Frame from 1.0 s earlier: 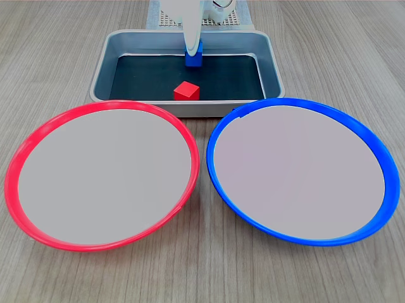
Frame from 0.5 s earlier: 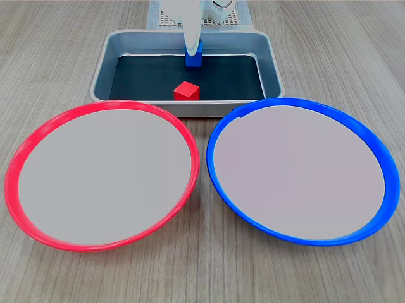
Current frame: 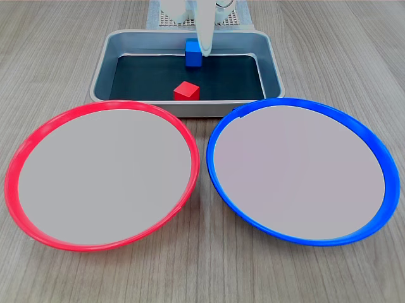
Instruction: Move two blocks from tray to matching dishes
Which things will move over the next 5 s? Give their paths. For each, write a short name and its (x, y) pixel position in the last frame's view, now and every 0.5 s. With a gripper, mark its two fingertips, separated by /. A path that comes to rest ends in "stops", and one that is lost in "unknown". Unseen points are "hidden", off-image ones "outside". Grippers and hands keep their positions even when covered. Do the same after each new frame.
blue cube: (194, 54) (193, 54) (193, 54) (217, 51) (306, 153) (307, 188) (302, 192) stops
red cube: (187, 93) (187, 93) (187, 93) (187, 93) (187, 93) (187, 93) (187, 93) (188, 83) (175, 60) (112, 138) (121, 190)
white robot gripper: (206, 54)/(206, 56) (196, 56)/(207, 58) (186, 57)/(207, 59) (205, 55)/(232, 58) (277, 117)/(346, 134) (213, 72)/(236, 75) (179, 75)/(211, 82) (176, 83)/(206, 92) (166, 54)/(188, 69) (109, 119)/(116, 138) outside

